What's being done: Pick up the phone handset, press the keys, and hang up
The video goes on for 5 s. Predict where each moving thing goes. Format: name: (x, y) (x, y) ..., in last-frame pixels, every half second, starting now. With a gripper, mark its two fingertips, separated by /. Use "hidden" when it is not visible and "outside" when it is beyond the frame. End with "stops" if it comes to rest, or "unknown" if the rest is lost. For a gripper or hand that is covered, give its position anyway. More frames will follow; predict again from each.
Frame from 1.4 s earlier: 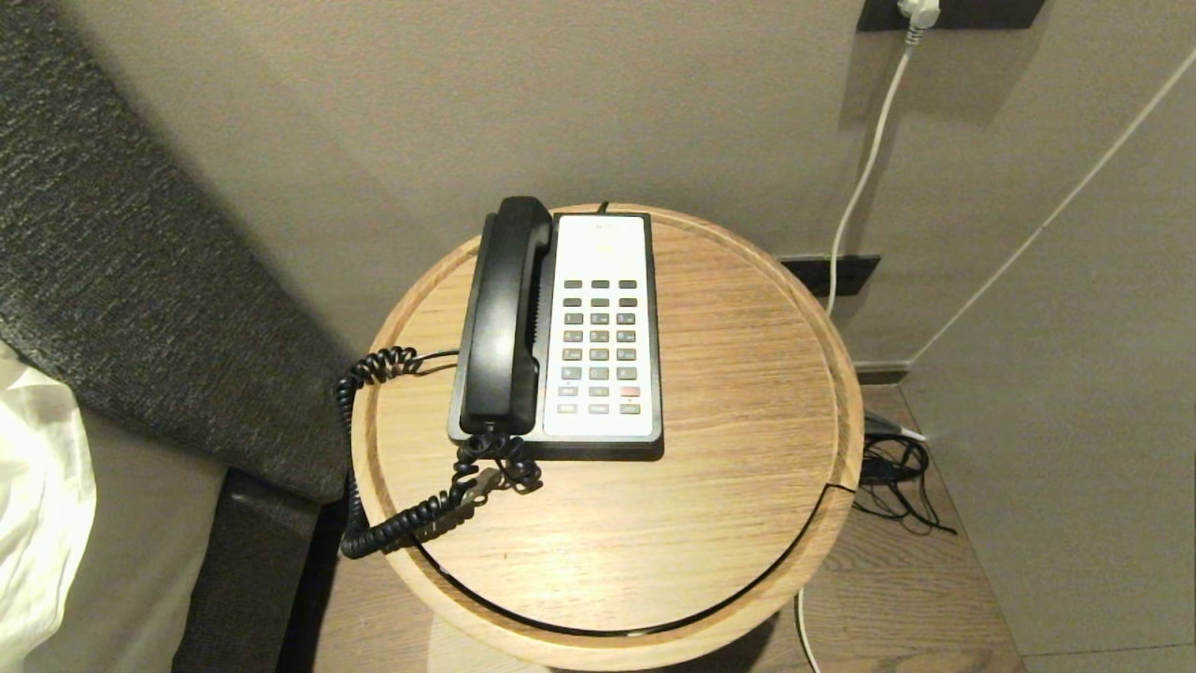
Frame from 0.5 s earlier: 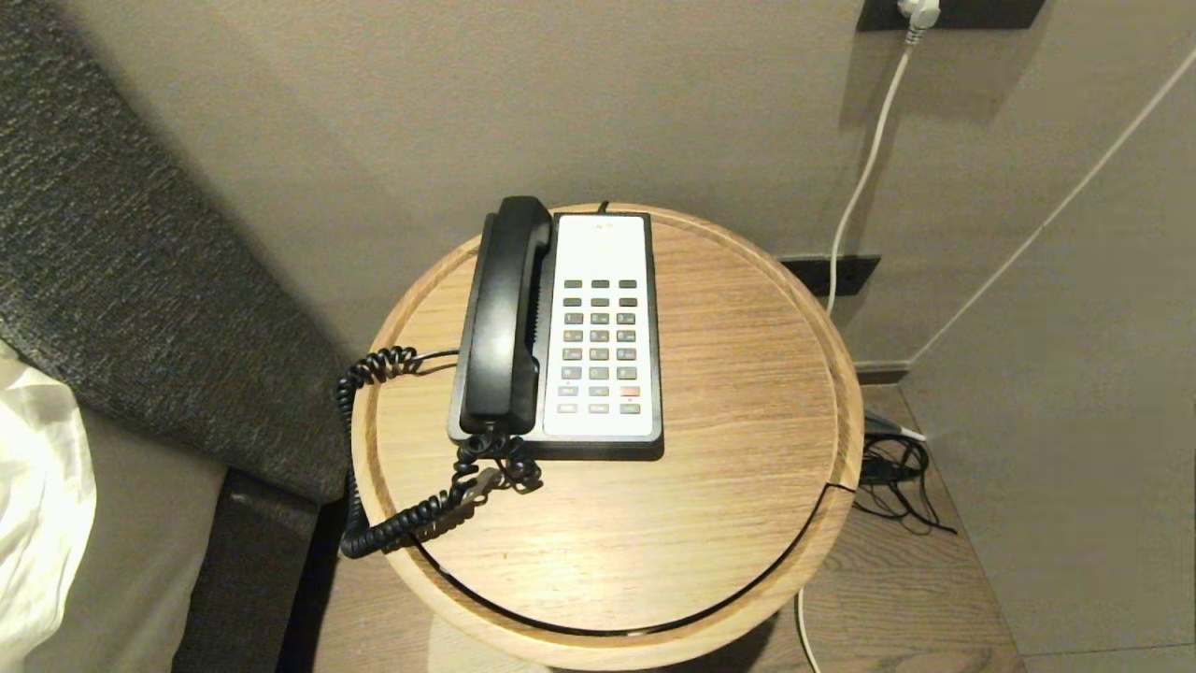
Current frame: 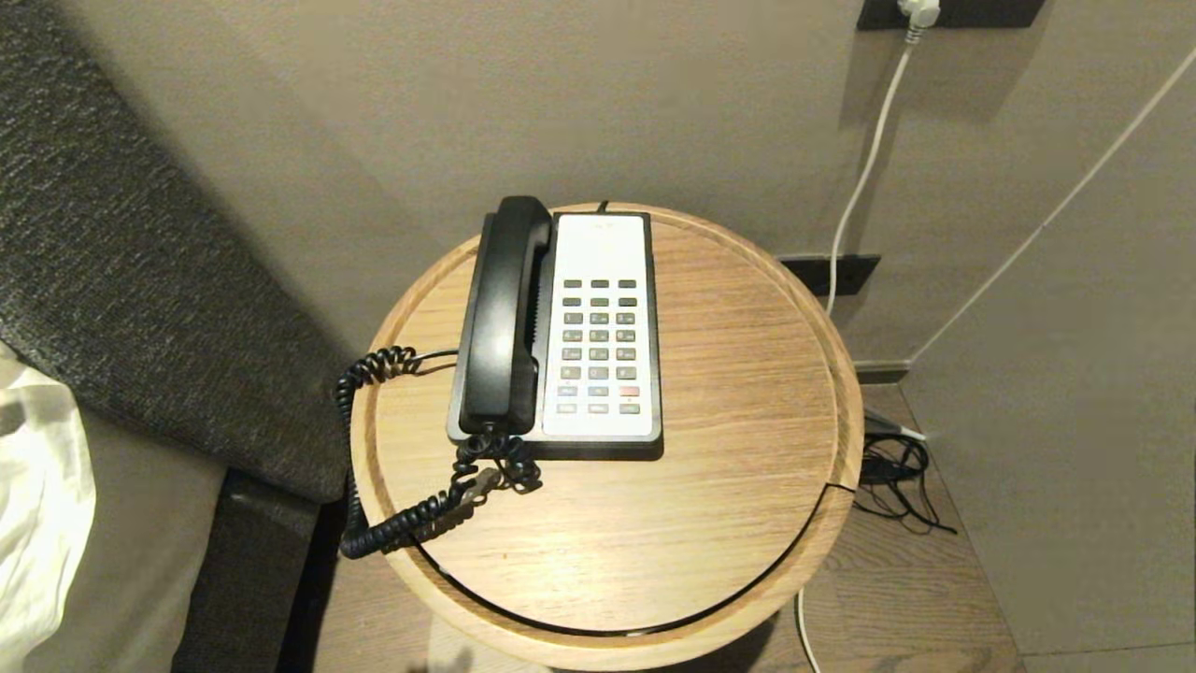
robot's left gripper: outside (312, 262)/(315, 262) (386, 243)/(391, 244) (435, 243)/(440, 245) (463, 267)/(508, 278) (451, 264)/(547, 291) (449, 272)/(559, 306) (447, 277)/(562, 311) (440, 277)/(557, 309) (444, 284)/(562, 310) (446, 286)/(563, 312)

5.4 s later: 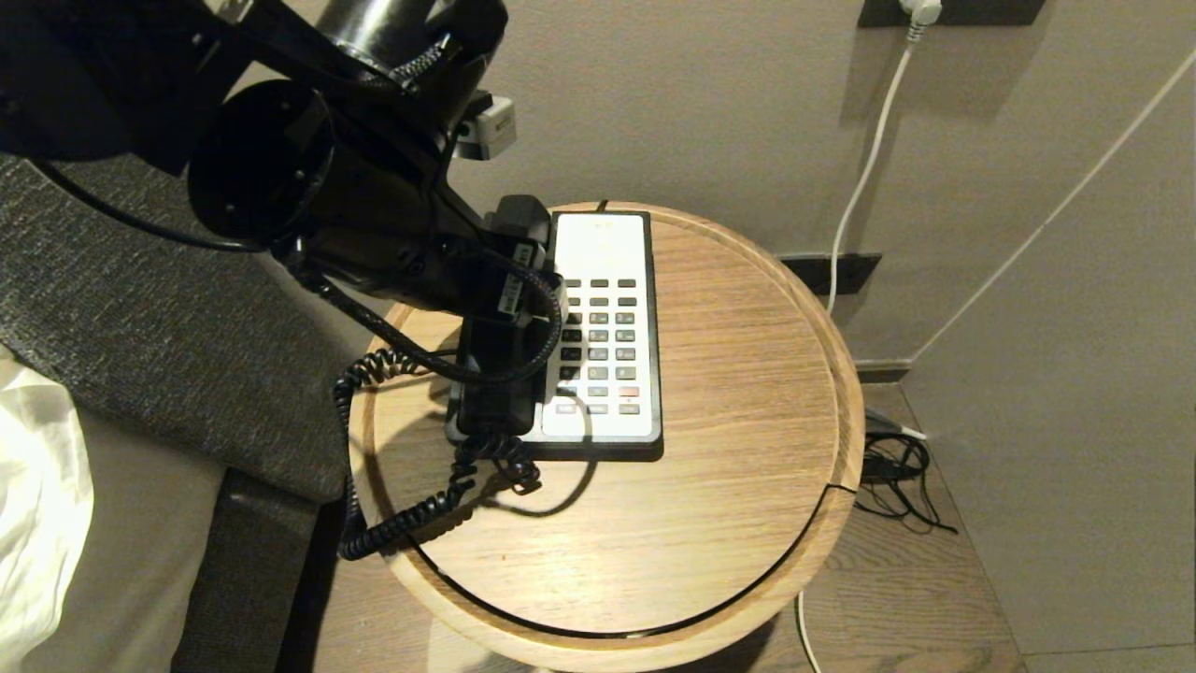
black phone handset: (506, 312) (506, 312) (499, 309) (371, 282) (199, 247) (26, 212) (38, 249) (53, 317) (49, 338) (43, 349) (40, 372)
robot's left gripper: (444, 284)/(562, 310) (456, 288)/(549, 308) (477, 291)/(525, 302) (417, 245)/(470, 253) (94, 255)/(149, 254) outside outside outside outside outside outside
robot's right gripper: outside outside outside outside outside outside outside (1181, 313)/(1183, 315) (887, 261)/(889, 263) (671, 306)/(674, 307) (636, 359)/(639, 360)

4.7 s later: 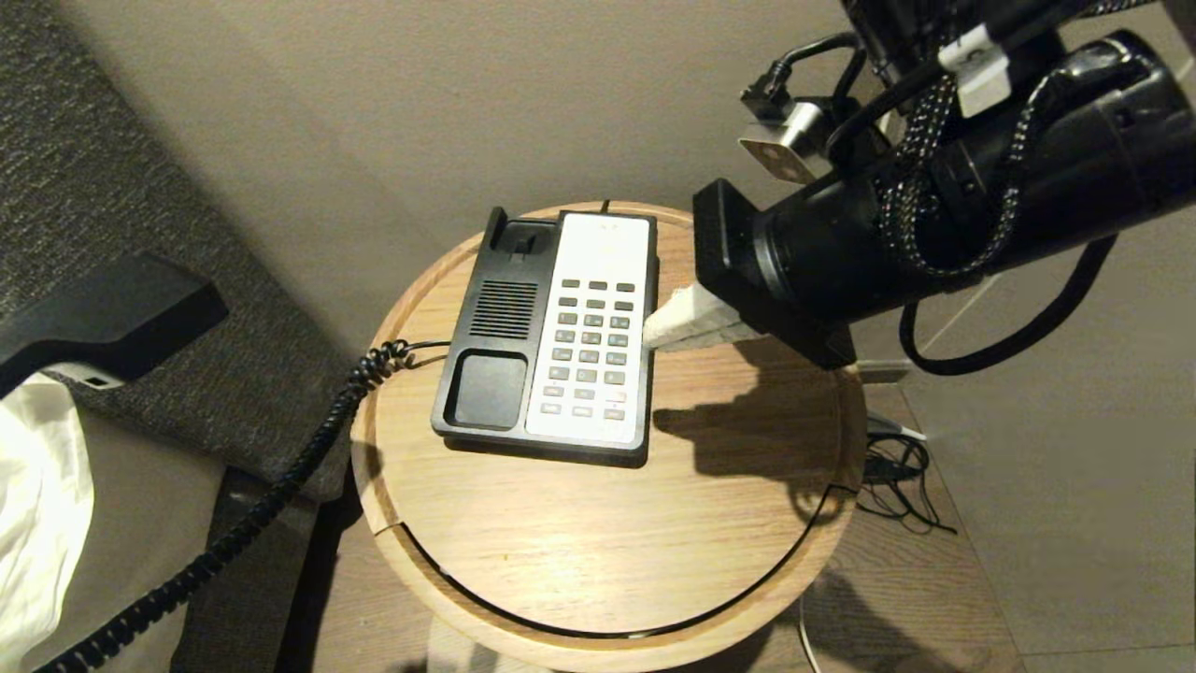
black phone handset: (41, 359) (39, 383) (37, 408) (39, 415) (41, 422) (41, 427) (42, 432) (42, 437) stops
robot's right gripper: (649, 336)/(651, 337) (632, 373)/(635, 374) (620, 378)/(623, 379) (600, 371)/(602, 372) (602, 372)/(604, 373) (612, 372)/(614, 373) (623, 370)/(626, 371) (633, 356)/(636, 357) (617, 399)/(620, 400) (609, 409)/(612, 410) (608, 402)/(610, 403)

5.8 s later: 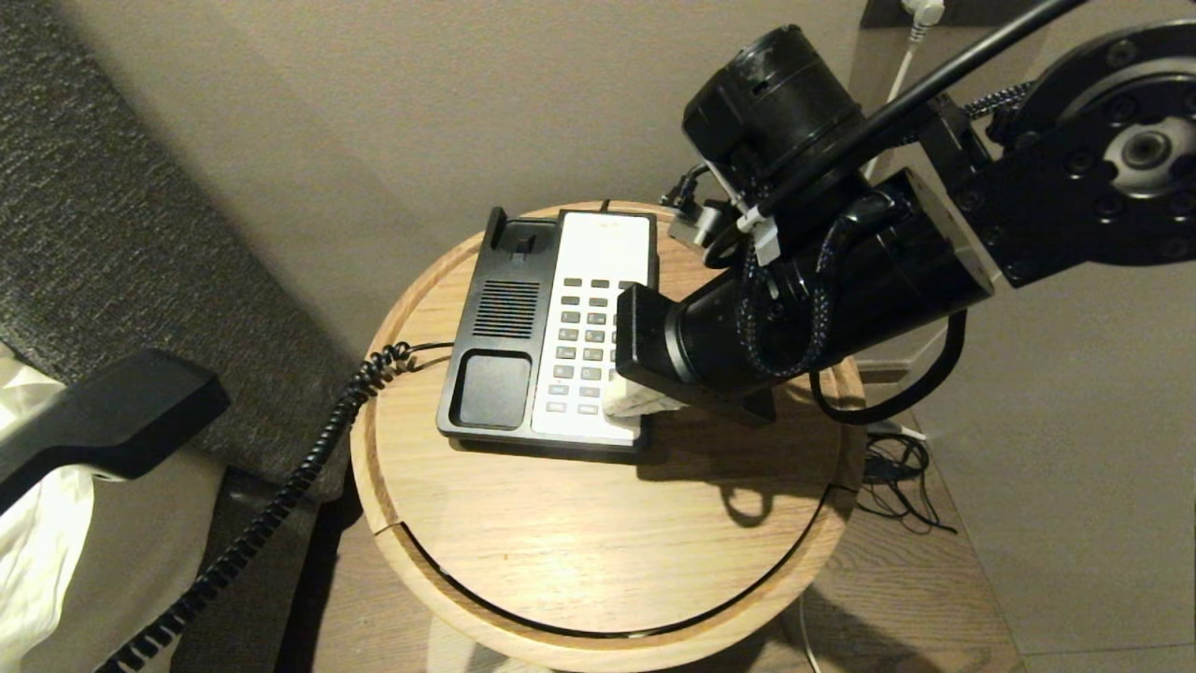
black phone handset: (43, 451) (43, 453) (41, 456) (45, 452) (136, 387) (226, 323) (326, 269) (430, 246) (470, 279) (476, 297) (484, 298)
robot's left gripper: outside outside outside outside (34, 465)/(61, 471) (185, 369)/(230, 378) (327, 210)/(383, 216) (415, 211)/(468, 218) (456, 251)/(507, 257) (454, 264)/(504, 270) (463, 266)/(512, 272)
robot's right gripper: (611, 404)/(614, 405) (621, 413)/(624, 413) (630, 395)/(633, 395) (634, 379)/(637, 380) (820, 350)/(822, 352) outside outside outside outside outside outside

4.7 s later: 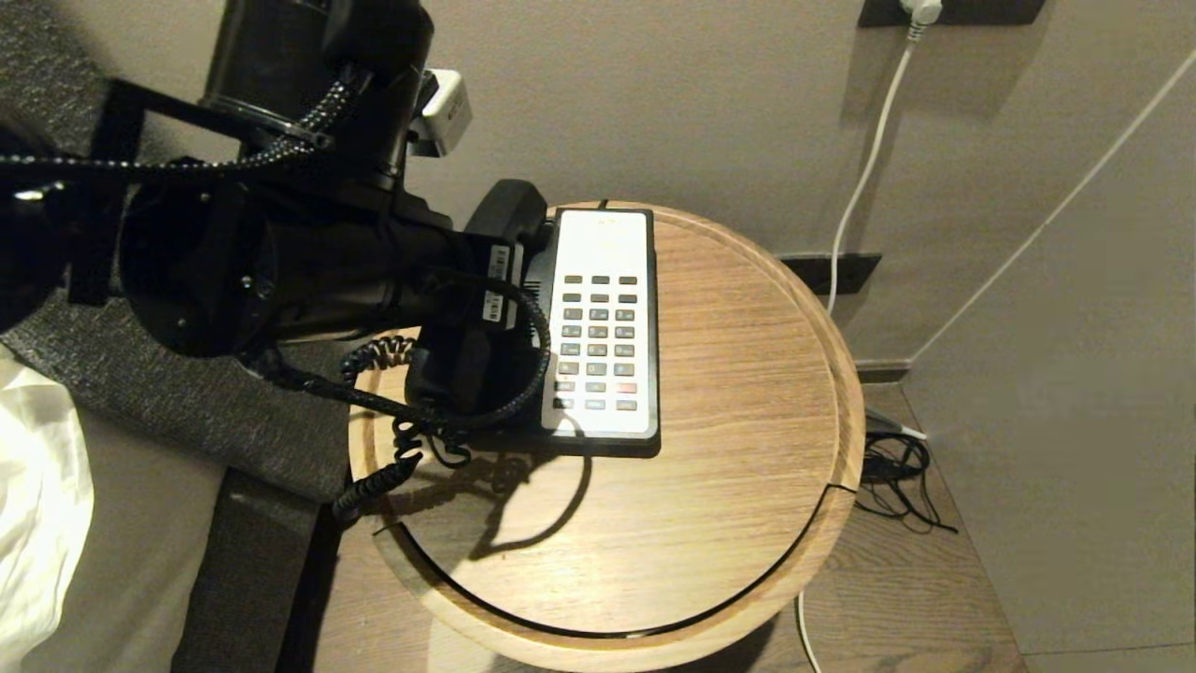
black phone handset: (476, 303) (491, 294) (497, 301) stops
robot's left gripper: (456, 269)/(506, 277) (472, 265)/(520, 268) (480, 285)/(528, 285) (489, 296)/(536, 295) (476, 304)/(547, 304) (457, 266)/(563, 263) (411, 271)/(479, 268) (278, 424)/(283, 424) (149, 548)/(151, 549) (131, 591)/(133, 591) (146, 600)/(149, 600)
robot's right gripper: outside outside outside outside outside outside outside outside (1070, 354)/(1072, 356) (720, 401)/(723, 402) (634, 425)/(636, 426)

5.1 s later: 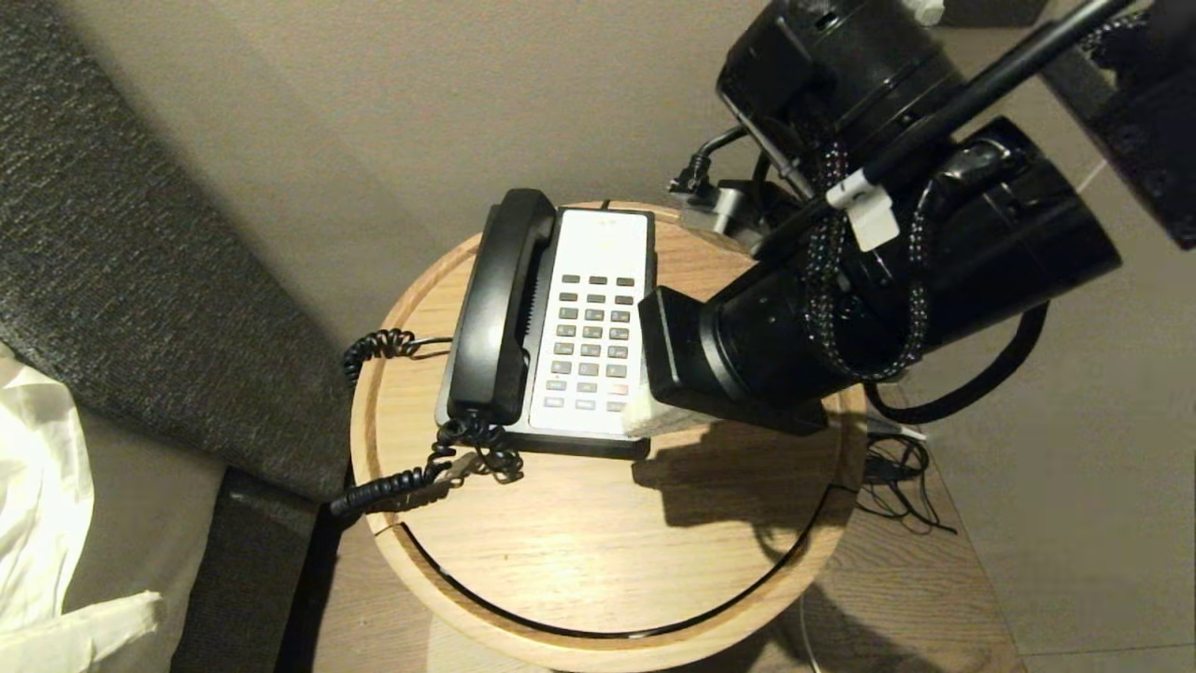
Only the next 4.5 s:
robot's left gripper: (147, 601)/(150, 601) (153, 605)/(156, 606) (155, 608)/(158, 608) (157, 609)/(160, 609) (159, 610)/(162, 610) (160, 611)/(163, 611) (159, 611)/(161, 612) (154, 620)/(157, 620) (64, 580)/(69, 579) outside
robot's right gripper: (627, 425)/(630, 425) (610, 426)/(613, 426) (613, 413)/(616, 413) (607, 392)/(609, 393) (612, 392)/(615, 393) (615, 403)/(617, 404) (626, 392)/(629, 392) (717, 340)/(720, 341) (1025, 344)/(1028, 346) outside

